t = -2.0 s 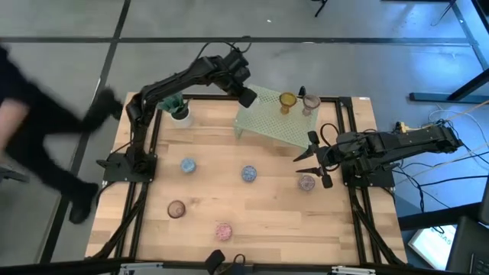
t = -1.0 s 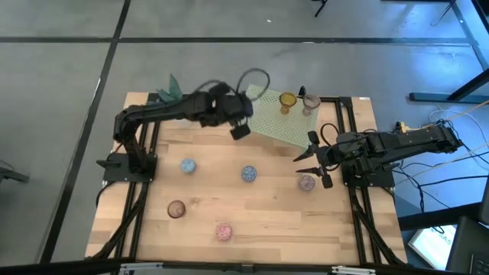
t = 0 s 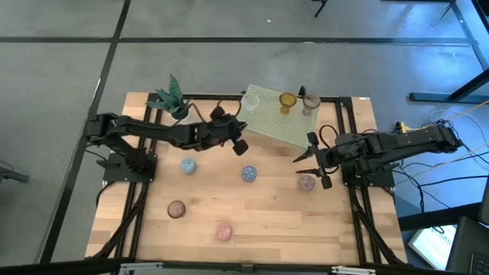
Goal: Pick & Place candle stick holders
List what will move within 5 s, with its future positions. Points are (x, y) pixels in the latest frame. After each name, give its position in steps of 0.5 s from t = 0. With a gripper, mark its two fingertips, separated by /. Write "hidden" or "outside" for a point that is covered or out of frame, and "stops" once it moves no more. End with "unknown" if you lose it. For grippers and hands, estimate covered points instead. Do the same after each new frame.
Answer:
clear glass candle holder: (250, 104) (250, 104) (250, 103) (250, 102) (253, 99) (254, 97) stops
robot's left gripper: (246, 123)/(247, 124) (249, 116)/(249, 116) (248, 112)/(248, 112) (248, 110)/(248, 110) (251, 109)/(251, 109) (251, 106)/(251, 106) (252, 106)/(252, 106) (255, 109)/(255, 109) (248, 136)/(248, 136) (225, 173)/(226, 177) (198, 195)/(201, 200)
robot's right gripper: (296, 172)/(293, 163) (296, 172)/(293, 163) (296, 172)/(293, 163) (296, 172)/(293, 163) (295, 172)/(293, 162) (295, 172)/(293, 162) (295, 172)/(293, 162) (296, 172)/(293, 162) (295, 173)/(293, 163) (281, 166)/(280, 157) (280, 161)/(279, 151)

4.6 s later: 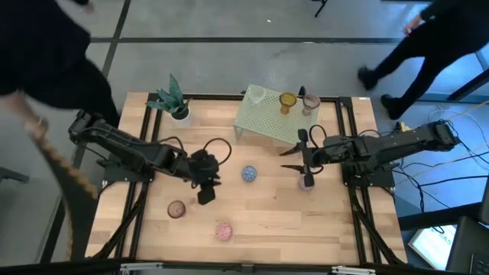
robot's left gripper: (220, 178)/(222, 183) (194, 201)/(197, 205) (179, 215)/(183, 218) (178, 215)/(183, 219) (179, 215)/(183, 219) (180, 217)/(180, 218) (203, 192)/(203, 193) (240, 147)/(240, 148) (255, 121)/(255, 122) (253, 119)/(253, 120) (251, 118)/(250, 120)
robot's right gripper: (281, 165)/(280, 156) (279, 160)/(279, 150) (279, 154)/(279, 144) (278, 152)/(278, 142) (278, 152)/(278, 143) (278, 154)/(278, 144) (278, 154)/(278, 144) (287, 155)/(286, 145) (295, 159)/(294, 149) (296, 166)/(294, 156) (297, 167)/(295, 158)

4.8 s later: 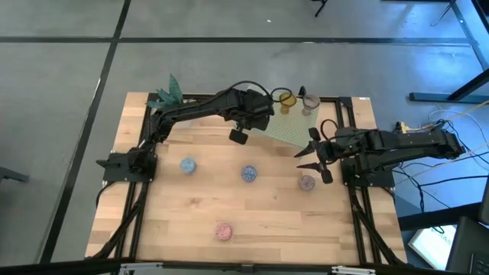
robot's left gripper: (251, 119)/(250, 120) (251, 118)/(251, 120) (252, 116)/(250, 120) (254, 113)/(252, 118) (257, 113)/(255, 119) (252, 118)/(252, 124) (235, 120)/(236, 126) (211, 114)/(214, 119) (244, 122)/(247, 127) (253, 120)/(256, 125) (255, 118)/(259, 122)

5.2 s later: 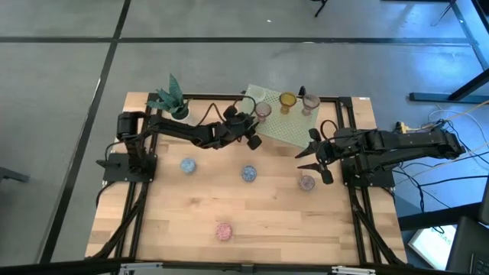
robot's left gripper: (255, 117)/(259, 122) (258, 116)/(261, 120) (257, 114)/(260, 118) (259, 113)/(262, 117) (258, 117)/(261, 121) (258, 114)/(262, 118) (259, 113)/(263, 117) (259, 111)/(262, 115) (259, 114)/(263, 118) (253, 136)/(256, 141) (252, 125)/(255, 130)

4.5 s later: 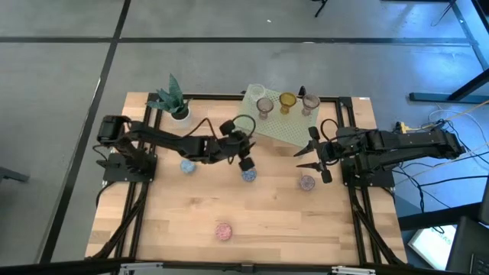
mauve glass candle holder: (264, 108) (264, 108) (264, 108) (266, 107) (267, 106) (269, 106) (275, 104) stops
robot's left gripper: (253, 136)/(256, 141) (252, 125)/(255, 130) (258, 115)/(261, 119) (260, 110)/(263, 114) (260, 110)/(264, 114) (261, 109)/(265, 112) (269, 108)/(272, 112) (270, 110)/(273, 114) (267, 105)/(271, 109) (270, 112)/(274, 117) (273, 108)/(276, 113)
robot's right gripper: (296, 166)/(294, 157) (295, 166)/(293, 157) (292, 168)/(290, 158) (292, 168)/(290, 158) (291, 167)/(289, 157) (289, 159)/(288, 150) stops

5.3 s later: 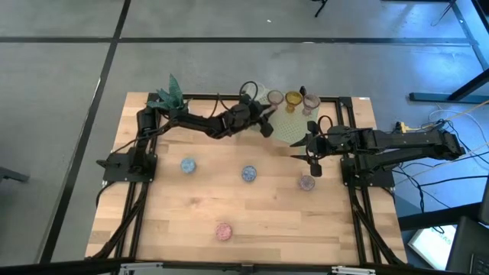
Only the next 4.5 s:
robot's left gripper: (271, 105)/(274, 109) (270, 102)/(273, 106) (270, 103)/(273, 107) (262, 110)/(265, 114) (252, 105)/(257, 109) (240, 107)/(244, 112) (233, 137)/(235, 143) (232, 149)/(234, 156) (216, 153)/(218, 159) (215, 148)/(217, 154)
robot's right gripper: (291, 156)/(290, 147) (291, 156)/(290, 147) (291, 156)/(290, 147) (292, 157)/(291, 148) (292, 160)/(292, 151) (293, 161)/(292, 152) (298, 179)/(296, 171) (298, 182)/(294, 174) (308, 188)/(306, 180) (317, 195)/(317, 188)

